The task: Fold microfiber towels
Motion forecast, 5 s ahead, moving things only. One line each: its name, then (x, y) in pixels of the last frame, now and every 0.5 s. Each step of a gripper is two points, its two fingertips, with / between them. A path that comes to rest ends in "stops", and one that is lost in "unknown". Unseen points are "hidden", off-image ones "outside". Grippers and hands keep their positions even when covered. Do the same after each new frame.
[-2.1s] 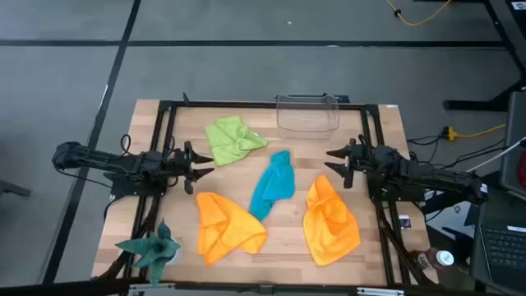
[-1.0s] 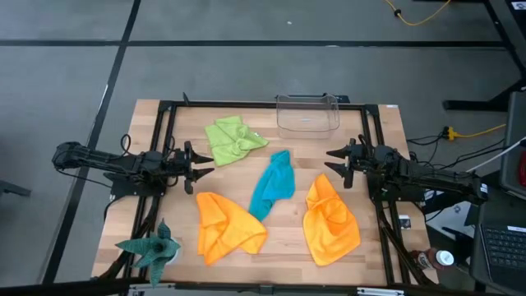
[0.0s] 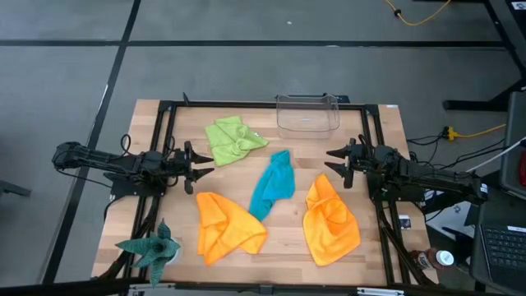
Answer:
robot's left gripper: (214, 161)/(215, 169) (214, 160)/(215, 168) (214, 160)/(214, 167) (214, 159)/(214, 166) (212, 153)/(213, 160) (233, 163)/(234, 171) (252, 175)/(252, 184) (252, 173)/(252, 182) (258, 168)/(259, 178) (282, 172)/(284, 181) (282, 167)/(286, 175)
robot's right gripper: (325, 163)/(326, 153) (325, 166)/(326, 156) (330, 157)/(329, 147) (326, 154)/(327, 145) (319, 166)/(318, 155) (297, 188)/(296, 176) (293, 200)/(291, 189) (291, 195)/(291, 193) (290, 167)/(290, 167) (288, 161)/(288, 160) (288, 160)/(288, 160)

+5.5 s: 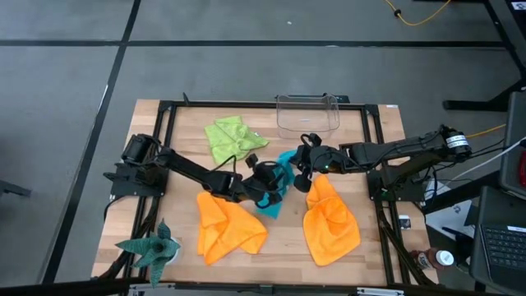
blue microfiber towel: (276, 183) (276, 183) (276, 183) (274, 180) (272, 176) (270, 173) (266, 178) (261, 190) (262, 176) (261, 166) (260, 172)
robot's left gripper: (279, 167)/(284, 175) (274, 192)/(278, 199) (272, 212)/(275, 220) (275, 209)/(277, 216) (277, 211)/(277, 211) (255, 172)/(255, 172) (242, 175)/(242, 175) (234, 179)/(234, 179) (230, 149)/(230, 149) (230, 154)/(230, 154) (226, 173)/(227, 175)
robot's right gripper: (287, 161)/(287, 160) (287, 160)/(287, 160) (287, 160)/(287, 160) (288, 161)/(288, 161) (288, 161)/(288, 161) (290, 153)/(290, 153) (303, 166)/(303, 166) (309, 170)/(309, 170) (298, 148)/(298, 148) (293, 152)/(293, 152) (290, 175)/(291, 172)

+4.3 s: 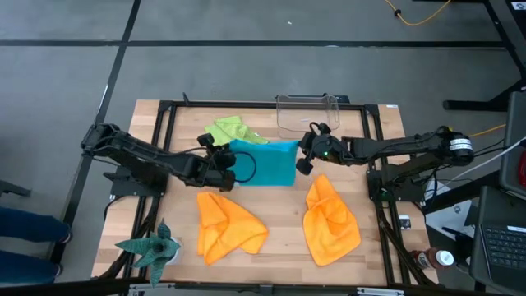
blue microfiber towel: (262, 163) (259, 171) (261, 173) (262, 173) (263, 177) (264, 184) (265, 186) (264, 191) (261, 197) stops
orange microfiber towel: (228, 228) (228, 228) (228, 228) (228, 228) (228, 228) (228, 229) (228, 231) (226, 232) (224, 233) (206, 229) (206, 229)
robot's left gripper: (229, 145)/(229, 145) (228, 171)/(228, 171) (227, 175)/(230, 183) (241, 167)/(244, 177) (236, 173)/(238, 180) (261, 210)/(262, 217) (256, 196)/(257, 203) (256, 201)/(257, 208) (252, 212)/(254, 220) (218, 215)/(219, 222) (247, 217)/(248, 225)
robot's right gripper: (296, 144)/(296, 144) (291, 167)/(292, 166) (289, 190)/(291, 185) (285, 188)/(286, 182) (282, 179)/(285, 174) (268, 168)/(271, 162) (275, 164)/(277, 157) (280, 186)/(281, 179) (280, 206)/(280, 199) (281, 214)/(281, 206) (278, 219)/(278, 211)

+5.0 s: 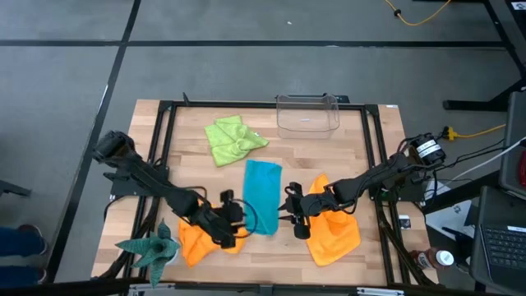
blue microfiber towel: (262, 197) (262, 197) (262, 197) (262, 197) (262, 197) (258, 197) (263, 204) (265, 210) (264, 213) stops
orange microfiber towel: (206, 229) (196, 223) (193, 213) stops
robot's left gripper: (247, 217)/(248, 225) (227, 217)/(228, 224) (234, 202)/(236, 209) (249, 222)/(249, 232) (250, 224)/(248, 236) (249, 227)/(249, 235) (252, 232)/(252, 232) (257, 240)/(257, 240) (258, 212)/(258, 212) (258, 198)/(257, 202) (253, 184)/(253, 194)
robot's right gripper: (278, 219)/(278, 211) (279, 220)/(279, 213) (279, 220)/(278, 213) (275, 229)/(274, 221) (270, 240)/(267, 226) (270, 233)/(269, 223) (272, 233)/(272, 232) (276, 243)/(275, 242) (274, 212)/(274, 211) (273, 207)/(274, 202) (278, 198)/(280, 190)

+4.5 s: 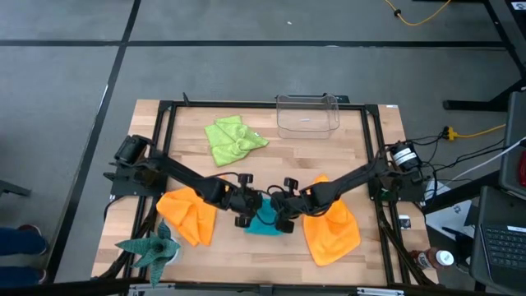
blue microfiber towel: (264, 216) (264, 215) (263, 215) (263, 214) (264, 213) (265, 211) (265, 203) (264, 199) (264, 198) (268, 186) (285, 158)
robot's left gripper: (258, 198)/(257, 202) (253, 184)/(253, 194) (246, 202)/(246, 212) (240, 200)/(240, 209) (221, 169)/(223, 178) (223, 169)/(225, 178) (225, 170)/(227, 179) stops
robot's right gripper: (273, 207)/(274, 202) (278, 198)/(280, 190) (278, 212)/(280, 203) (271, 220)/(272, 211) (264, 233)/(263, 223) (269, 235)/(267, 224) (268, 226)/(267, 211) (265, 221)/(264, 206) (266, 214)/(266, 202) (267, 193)/(267, 192) (290, 146)/(291, 146)

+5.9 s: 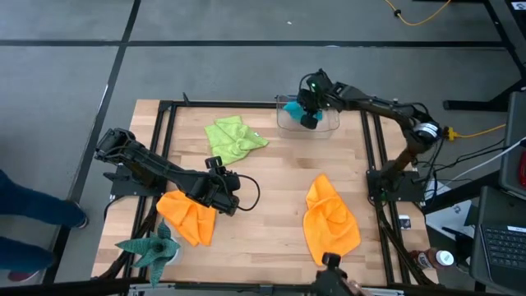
blue microfiber towel: (302, 110) (298, 109) (299, 118) stops
orange microfiber towel: (192, 210) (192, 210) (192, 210) (192, 210) (192, 210) (192, 210) (204, 209) (216, 207) (224, 207) stops
robot's left gripper: (230, 173)/(232, 181) (230, 173)/(232, 181) (230, 173)/(232, 181) (230, 173)/(232, 181) (230, 175)/(233, 183) (231, 176)/(234, 185) (219, 186)/(221, 194) (225, 189)/(229, 196) (251, 188)/(254, 196) (242, 217)/(243, 226) (241, 227)/(241, 236)
robot's right gripper: (301, 106)/(301, 105) (299, 102)/(299, 101) (300, 123)/(301, 113) (301, 116)/(303, 106) (302, 142)/(303, 133) (311, 166)/(310, 156) (318, 169)/(319, 157) (323, 186)/(324, 174) (315, 196)/(315, 184) (306, 182)/(309, 170) (306, 182)/(308, 170)

